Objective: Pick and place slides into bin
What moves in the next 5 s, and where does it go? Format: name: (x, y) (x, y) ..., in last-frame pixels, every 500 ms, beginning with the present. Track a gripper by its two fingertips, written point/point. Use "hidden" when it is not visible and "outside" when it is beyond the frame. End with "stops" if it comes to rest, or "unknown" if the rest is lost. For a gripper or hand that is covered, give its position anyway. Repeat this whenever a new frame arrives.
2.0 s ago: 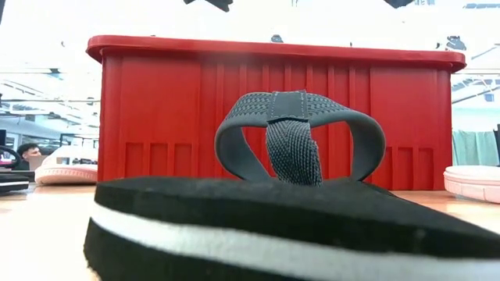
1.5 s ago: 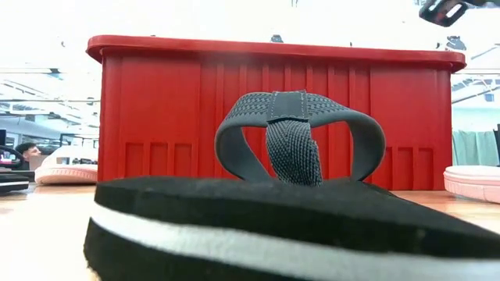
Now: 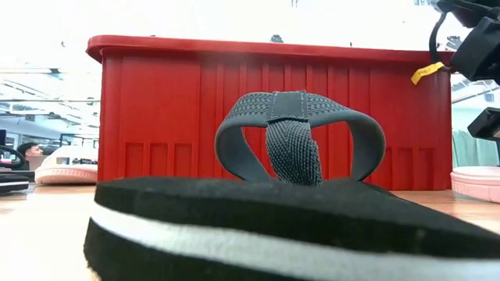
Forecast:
pink slide sandal: (491, 183) (493, 182) (495, 181) (496, 170) (495, 152) (492, 111) hidden hidden (327, 15) (299, 33) hidden
robot's right gripper: outside outside outside outside outside outside outside outside outside (304, 52)/(304, 52) (314, 97)/(314, 97)

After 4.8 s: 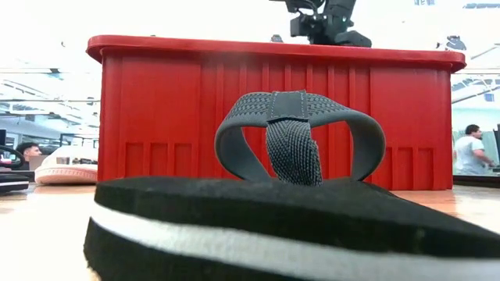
robot's right gripper: (311, 89)/(311, 89) (319, 115)/(319, 115) (318, 120)/(318, 120) (326, 105)/(326, 105) (327, 123)/(327, 123) (325, 124)/(323, 124) (322, 124)/(315, 123) (315, 122)/(305, 119) (310, 105)/(301, 103) (314, 54)/(308, 53) (322, 26)/(315, 27)

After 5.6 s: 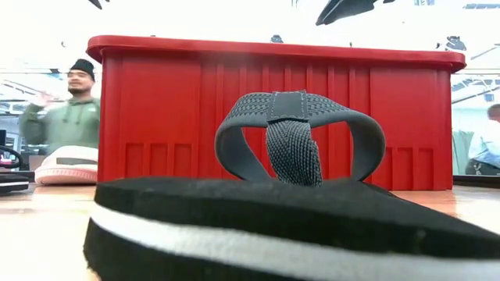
robot's left gripper: (107, 4)/outside (71, 49)/(81, 46) (51, 73)/(62, 72) (51, 79)/(68, 78) (69, 104)/(86, 102) (79, 128)/(94, 126) (87, 136)/(96, 131) (86, 140)/(94, 134) (83, 140)/(92, 134) (83, 144)/(92, 138) (85, 144)/(93, 138)

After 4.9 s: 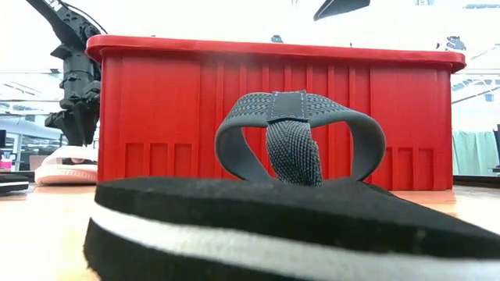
pink slide sandal: (73, 167) (73, 167) (72, 168) (78, 136) (84, 104) (123, 73) (170, 41) (207, 21) (229, 18) (241, 15) (239, 12)
robot's left gripper: (85, 144)/(93, 138) (85, 146)/(93, 140) (79, 153)/(84, 148) (71, 142)/(72, 142) (74, 91)/(74, 91) (112, 32)/(112, 32) outside outside outside outside outside
robot's right gripper: (318, 17)/(312, 19) (318, 17)/(312, 19) (318, 16)/(312, 18) (318, 16)/(312, 18) (318, 16)/(312, 18) (317, 15)/(311, 16) (304, 0)/(300, 1) outside outside/(284, 2) outside (274, 2)/outside

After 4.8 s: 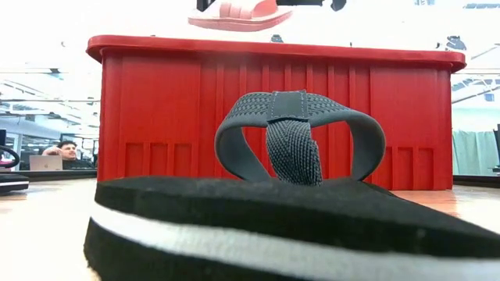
pink slide sandal: (240, 13) (237, 11) (239, 12) (240, 14) (269, 29) (301, 42) hidden hidden hidden hidden hidden
robot's right gripper: (278, 1)/outside (268, 4)/outside outside outside (285, 16)/(285, 16) (334, 30)/(334, 30) (354, 70)/(354, 70) (361, 100)/(361, 100) (361, 107)/(362, 106) (359, 112)/(360, 109) (357, 109)/(360, 102)

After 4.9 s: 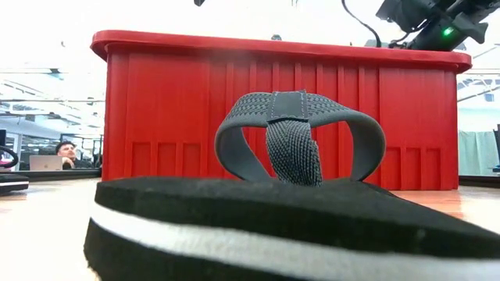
black flip-flop with white stripe: (6, 183) (6, 183) (6, 183) (6, 183) (6, 183) (6, 183) (6, 183) (6, 183) (9, 181) (13, 179) (43, 78)
robot's left gripper: outside outside outside (183, 12)/(186, 1) outside outside outside outside outside outside outside
robot's right gripper: (357, 112)/(360, 105) (358, 100)/(361, 93) (352, 76)/(355, 70) (346, 17)/(348, 18) (351, 17)/(349, 19) stops

